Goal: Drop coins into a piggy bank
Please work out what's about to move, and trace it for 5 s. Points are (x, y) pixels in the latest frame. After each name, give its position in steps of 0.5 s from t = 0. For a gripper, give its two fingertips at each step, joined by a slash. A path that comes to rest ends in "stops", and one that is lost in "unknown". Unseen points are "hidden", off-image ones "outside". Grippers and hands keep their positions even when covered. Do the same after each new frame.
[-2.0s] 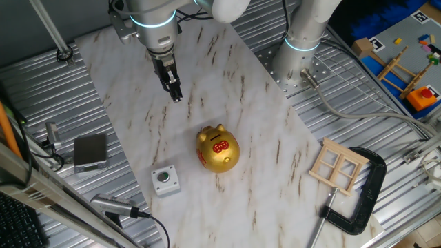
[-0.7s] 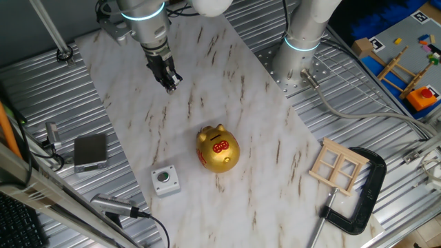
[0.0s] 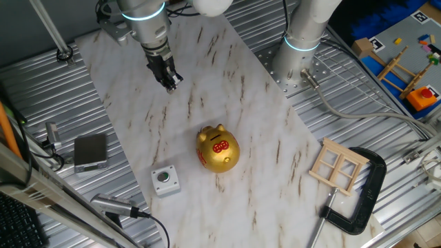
silver coin: (171, 91) (171, 91) (169, 99) (166, 113) (160, 124) (154, 134) (154, 140) (153, 146) (151, 153) (149, 158) (148, 161)
gripper: (171, 93)/(171, 93) (171, 93)/(171, 93) (167, 103)/(167, 103) (166, 117)/(166, 117) (158, 133)/(158, 133) (154, 138)/(154, 138) (155, 145)/(155, 145) (153, 150)/(153, 150) (153, 158)/(150, 155) (150, 162)/(148, 159) (151, 162)/(148, 159)

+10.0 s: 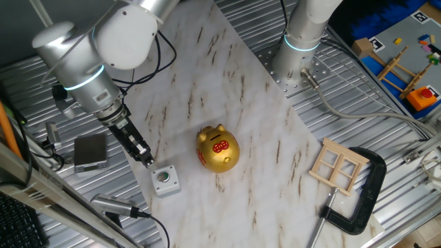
silver coin: (152, 167) (152, 167) (154, 173) (154, 174) (155, 175) (156, 178) (156, 179) (157, 180) stops
gripper: (154, 170)/(151, 167) (155, 170)/(152, 167) (156, 176)/(153, 173) (156, 177)/(153, 174) (157, 178)/(152, 173) (157, 180)/(153, 176) (158, 182)/(154, 178) (160, 183)/(157, 180) stops

